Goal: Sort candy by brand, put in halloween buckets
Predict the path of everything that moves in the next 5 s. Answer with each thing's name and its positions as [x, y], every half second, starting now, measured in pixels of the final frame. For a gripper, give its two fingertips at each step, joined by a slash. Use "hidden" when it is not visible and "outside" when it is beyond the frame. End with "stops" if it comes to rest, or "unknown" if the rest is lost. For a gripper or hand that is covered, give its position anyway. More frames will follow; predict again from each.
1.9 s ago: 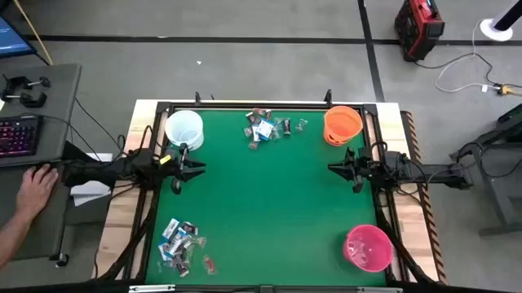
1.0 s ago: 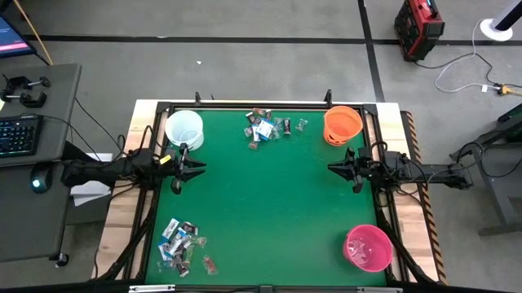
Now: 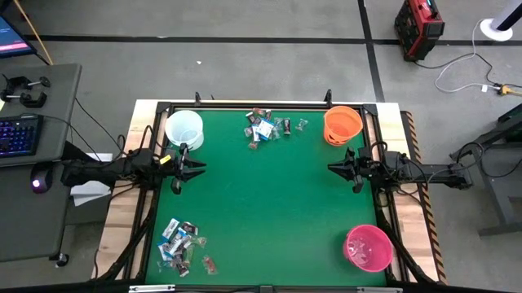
robot's left gripper: [206, 166]/[206, 171] [193, 138]/[191, 140] [228, 129]/[229, 131] [259, 129]/[262, 131] [249, 138]/[256, 139] [249, 133]/[258, 134] [251, 136]/[259, 136] [257, 134]/[257, 134] [257, 130]/[257, 130] [242, 139]/[242, 139] [264, 150]/[267, 152]

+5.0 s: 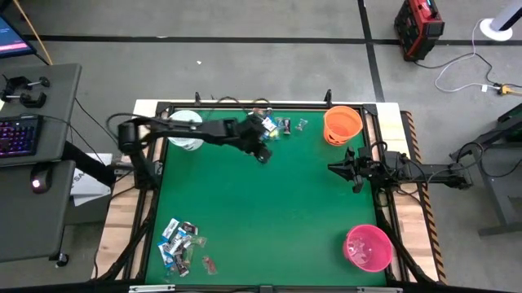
small blue and white candy packet: hidden [261, 155] hidden hidden hidden hidden hidden hidden hidden [185, 136] [185, 136]
robot's left gripper: [264, 150]/[267, 152] [261, 152]/[269, 154] [257, 149]/[266, 152] [257, 156]/[265, 158] [264, 146]/[265, 147] [205, 128]/[205, 128] [192, 131]/[192, 131] [183, 128]/[187, 128] [190, 134]/[199, 136] [182, 196]/[189, 203] [164, 217]/[171, 224]

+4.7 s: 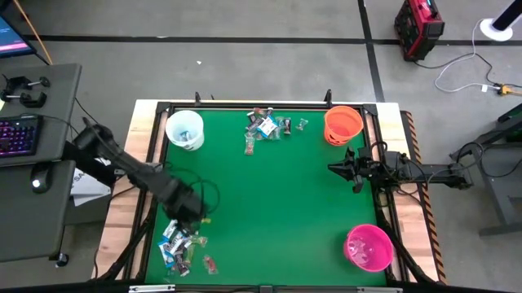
blue and white candy packet: [170, 229] [170, 229] [173, 227] [184, 202] [188, 136] stops
robot's left gripper: [174, 219]/[180, 226] [166, 219]/[173, 224] [170, 219]/[175, 223] [203, 192]/[203, 193] [192, 116]/[193, 116] [189, 114]/[197, 115] [252, 117]/[259, 120] [267, 126]/[274, 130] [264, 126]/[271, 130] [268, 132]/[270, 133] [263, 110]/[263, 110]

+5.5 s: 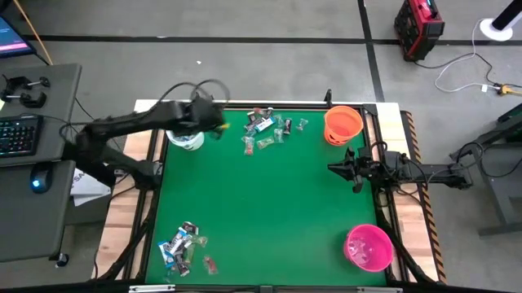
blue and white candy packet: [176, 241] [176, 241] [176, 241] [176, 241] [176, 241] [175, 242] [184, 213] [189, 143] [184, 133] stops
robot's left gripper: [201, 119]/[201, 119] [182, 131]/[184, 132] [191, 149]/[199, 153] [176, 206]/[183, 213] [171, 239]/[179, 245] [177, 238]/[178, 240] [198, 202]/[199, 202] [204, 126]/[205, 127] [183, 116]/[189, 117] [206, 115]/[215, 117] [248, 115]/[256, 119]

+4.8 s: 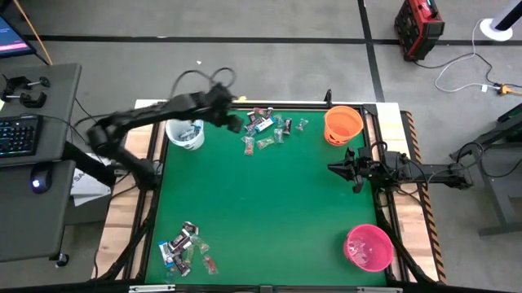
blue and white candy packet: [264, 125] [264, 125] [264, 125] [258, 126] [226, 131] [193, 137] [189, 140] hidden hidden [186, 133] [186, 133]
robot's left gripper: [231, 121]/[239, 124] [260, 119]/[267, 123] [256, 124]/[263, 129] [258, 128]/[258, 128] [255, 106]/[255, 106] [203, 123]/[203, 123] [177, 134]/[179, 134] [190, 142]/[197, 145] [181, 207]/[188, 213] [162, 247]/[168, 255] [161, 242]/[166, 250]

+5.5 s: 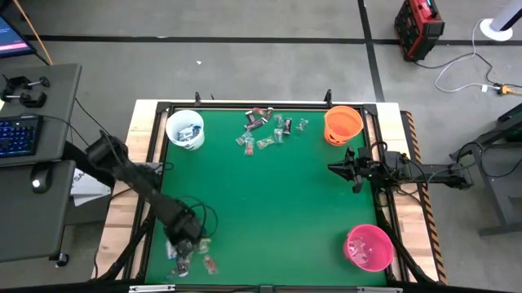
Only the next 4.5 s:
blue and white candy packet: [171, 248] [178, 199] [185, 149] [187, 132] stops
brown chocolate bar: [254, 125] [254, 125] [254, 125] [254, 125] [254, 125] [254, 125] [252, 117] [247, 106] [230, 100] [246, 94]
robot's left gripper: [172, 240]/[172, 241] [200, 182]/[200, 182] [182, 111]/[182, 111] [176, 121]/[180, 123] [218, 111]/[224, 113] [248, 118]/[252, 121] [246, 124]/[251, 126] [247, 121]/[248, 122] [220, 103]/[220, 103] [235, 102]/[235, 102]

